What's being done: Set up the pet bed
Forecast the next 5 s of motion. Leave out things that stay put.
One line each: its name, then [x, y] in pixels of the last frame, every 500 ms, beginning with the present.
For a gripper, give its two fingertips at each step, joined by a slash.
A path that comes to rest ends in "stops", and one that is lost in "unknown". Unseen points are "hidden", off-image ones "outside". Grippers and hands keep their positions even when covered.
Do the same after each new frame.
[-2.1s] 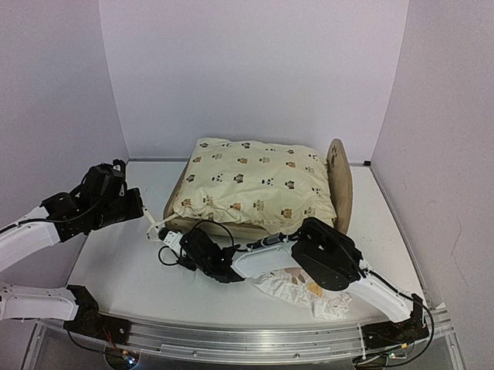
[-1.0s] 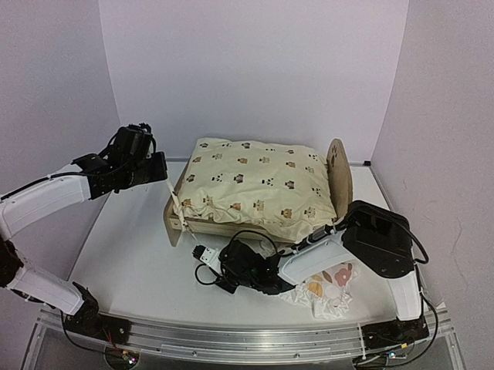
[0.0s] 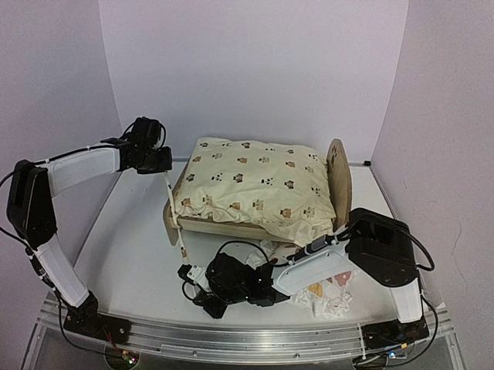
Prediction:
wooden pet bed frame: [260, 196] [260, 196] [260, 196] [260, 196] [260, 196] [260, 196] [260, 196] [246, 193] [204, 192] [182, 207] [182, 207]
cream bear-print cushion with ties: [255, 186] [255, 186] [255, 186] [255, 186] [255, 186] [255, 186] [255, 186] [242, 184] [205, 183] [180, 197] [180, 197]
robot's left gripper: [164, 163]/[164, 163] [153, 160]/[153, 160] [161, 227]/[161, 227] [171, 256]/[174, 256] [156, 221]/[168, 219] [152, 210]/[165, 209] [154, 202]/[164, 201] [149, 199]/[157, 198] [138, 192]/[148, 190] [175, 200]/[185, 201] [228, 210]/[239, 218]
robot's right gripper: [195, 302]/[195, 302] [196, 291]/[196, 291] [193, 281]/[199, 274] [201, 269]/[215, 255] [244, 229]/[269, 211] [320, 186]/[351, 176] [342, 190]/[363, 185] [329, 189]/[336, 188] [279, 182]/[286, 181] [246, 199]/[264, 191] [277, 203]/[302, 192]

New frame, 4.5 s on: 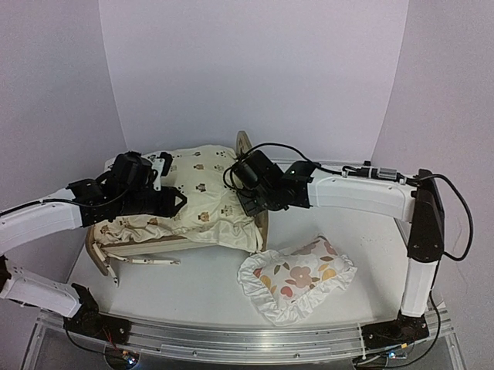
cream bear-print cushion with ties: [180, 197] [180, 197] [180, 197] [178, 196] [174, 193] [171, 193] [170, 192] stops
robot's left gripper: [175, 200]/[185, 201] [228, 210]/[239, 218] [246, 206]/[256, 218] [244, 212]/[244, 212] [229, 182]/[229, 182] [220, 179]/[220, 179] [216, 175]/[216, 175] [217, 174]/[217, 174] [210, 166]/[210, 166] [209, 164]/[209, 164] [215, 164]/[215, 164]
robot's right gripper: [246, 199]/[264, 191] [277, 203]/[302, 192] [308, 222]/[333, 213] [306, 230]/[329, 222] [274, 251]/[286, 241] [249, 249]/[260, 239] [241, 245]/[249, 239] [244, 236]/[245, 235] [245, 214]/[245, 214] [240, 194]/[250, 185] [257, 205]/[267, 197]

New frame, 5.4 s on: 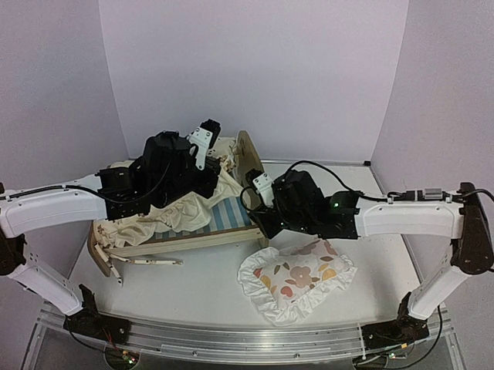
robot's left gripper: [217, 164]/[217, 164] [218, 164]/[218, 164] [217, 163]/[217, 163] [222, 170]/[222, 170] [225, 170]/[225, 170] [228, 172]/[228, 172] [232, 179]/[232, 179] [234, 184]/[234, 184] [229, 181]/[229, 181] stops
robot's right gripper: [251, 215]/[262, 207] [246, 201]/[253, 196] [252, 205]/[252, 205] [256, 209]/[256, 209] [257, 196]/[257, 196] [262, 201]/[262, 201] [262, 195]/[262, 195] [260, 224]/[279, 216] [265, 255]/[277, 249] [247, 255]/[256, 250] [252, 254]/[258, 251]

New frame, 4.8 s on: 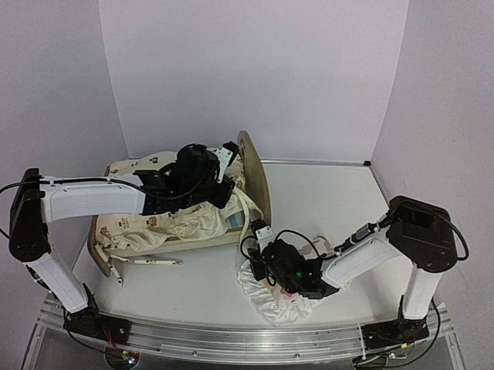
small ruffled floral pillow: [293, 279] [293, 281] [294, 281] [294, 281] [300, 280] [313, 279] [326, 281] [330, 283] stops
robot's left gripper: [228, 182]/[228, 182] [227, 181]/[227, 181] [226, 182]/[226, 182] [227, 183]/[227, 183] [227, 183]/[227, 183] [227, 183]/[227, 183] [227, 182]/[227, 182] [224, 175]/[224, 175] [229, 165]/[229, 165] [233, 167]/[233, 167] [241, 167]/[241, 167]
robot's right gripper: [249, 251]/[258, 247] [249, 248]/[253, 246] [250, 245]/[256, 243] [246, 238]/[257, 236] [256, 232]/[256, 232] [261, 248]/[261, 248] [282, 250]/[283, 250] [261, 255]/[270, 250] [254, 253]/[266, 247] [256, 255]/[269, 249] [245, 251]/[258, 245]

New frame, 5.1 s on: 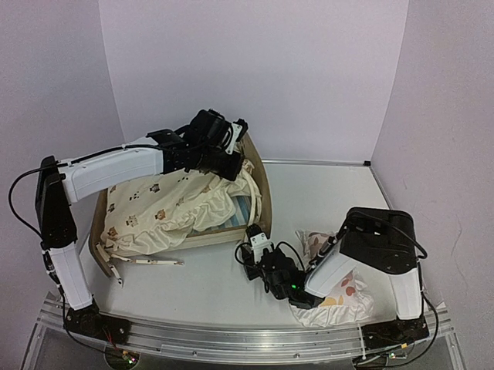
robot's left gripper: [239, 166]/[239, 167] [232, 173]/[233, 173] [232, 179]/[233, 179] [232, 178]/[233, 178] [232, 177]/[233, 178] [232, 176]/[233, 177] [225, 180]/[230, 182] [217, 181]/[232, 184] [210, 206]/[229, 211] [234, 237]/[248, 239] [253, 251]/[264, 251]
robot's right gripper: [242, 247]/[255, 241] [244, 254]/[262, 246] [230, 246]/[252, 239] [226, 247]/[250, 242] [227, 243]/[251, 240] [246, 240]/[250, 240] [255, 248]/[256, 248] [262, 261]/[262, 261] [271, 266]/[271, 265] [272, 271]/[272, 271] [271, 276]/[271, 276]

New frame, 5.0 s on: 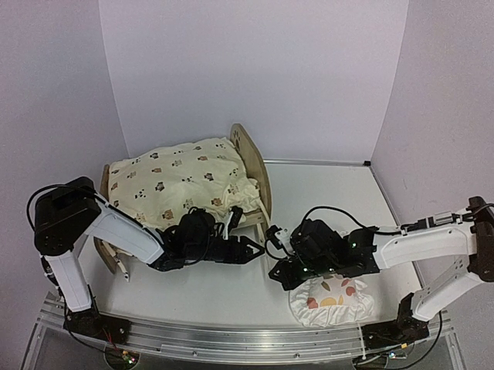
robot's left gripper: [253, 251]/[264, 251] [273, 256]/[273, 256] [260, 277]/[260, 277] [262, 278]/[262, 278] [262, 280]/[262, 280] [273, 273]/[277, 273] [249, 292]/[265, 296] [237, 287]/[256, 294] [229, 287]/[246, 293] [224, 280]/[241, 286] [218, 279]/[235, 285]
robot's right gripper: [271, 276]/[271, 276] [272, 280]/[272, 280] [272, 289]/[291, 278] [286, 284]/[312, 268] [290, 264]/[312, 252] [285, 259]/[309, 251] [276, 265]/[298, 258] [262, 260]/[279, 254] [266, 255]/[266, 255] [236, 240]/[236, 240] [252, 261]/[256, 262]

